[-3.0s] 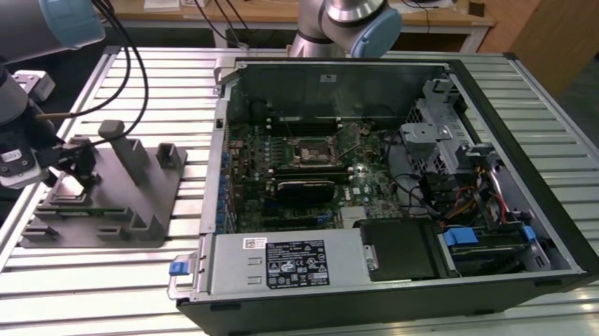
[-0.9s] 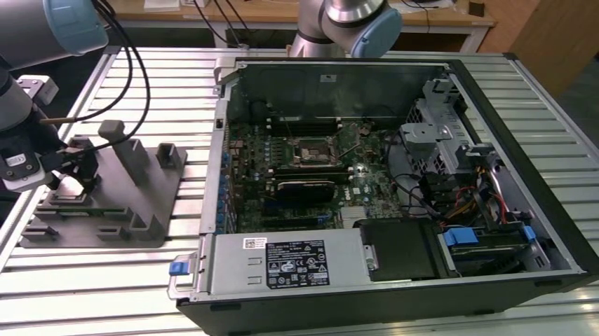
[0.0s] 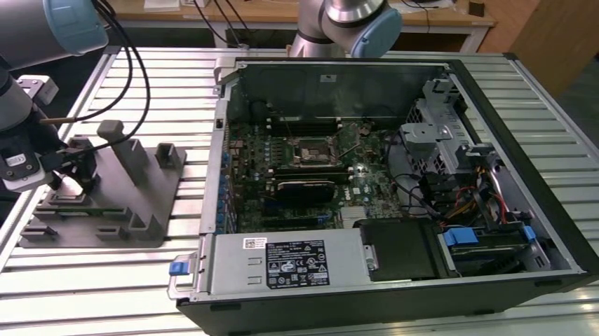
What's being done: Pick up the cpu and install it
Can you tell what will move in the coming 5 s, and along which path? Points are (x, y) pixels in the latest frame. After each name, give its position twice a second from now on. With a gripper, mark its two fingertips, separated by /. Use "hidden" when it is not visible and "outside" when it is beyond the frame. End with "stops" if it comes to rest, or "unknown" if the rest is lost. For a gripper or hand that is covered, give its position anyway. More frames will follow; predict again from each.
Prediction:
silver square CPU: (70, 188) (70, 187) (68, 185) (65, 183) (61, 179) (58, 176) (53, 172) (48, 167) (43, 162) (38, 157) (31, 150)
gripper: (89, 186)/(62, 185) (89, 186)/(63, 185) (87, 184)/(61, 184) (84, 181)/(57, 180) (81, 177)/(54, 177) (78, 173)/(50, 173) (74, 169)/(46, 169) (70, 165)/(42, 164) (66, 160)/(37, 159) (62, 155)/(32, 154) (56, 148)/(25, 148)

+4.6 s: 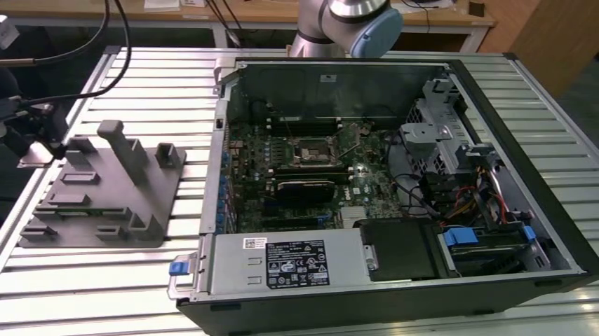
silver square CPU: (36, 156) (29, 149) (22, 141) (14, 133) (7, 124) (2, 115) (0, 106) hidden hidden hidden (0, 94)
gripper: (61, 154)/(31, 153) (55, 147)/(24, 146) (49, 140)/(17, 139) (42, 132)/(10, 131) (36, 124)/(2, 123) (29, 115)/outside (21, 106)/outside (14, 97)/outside (12, 95)/outside (13, 94)/outside (22, 94)/outside

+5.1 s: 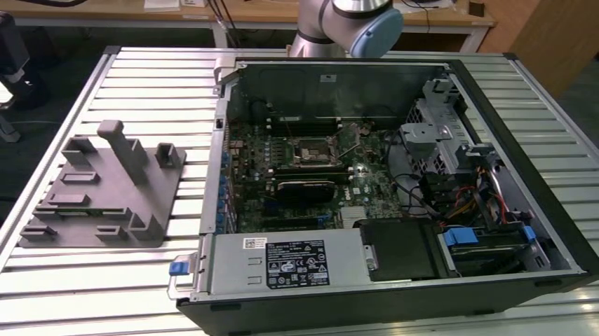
silver square CPU: (0, 94) (11, 94) (25, 94) (43, 94) (61, 94) (80, 94) (100, 93) (119, 93) (138, 93) (157, 93) (176, 93)
gripper: (24, 94)/outside (38, 94)/(1, 94) (54, 94)/(18, 93) (71, 94)/(35, 93) (88, 94)/(52, 93) (105, 94)/(70, 93) (124, 94)/(88, 93) (142, 94)/(107, 93) (160, 94)/(125, 93) (181, 94)/(147, 93) (199, 94)/(164, 93)

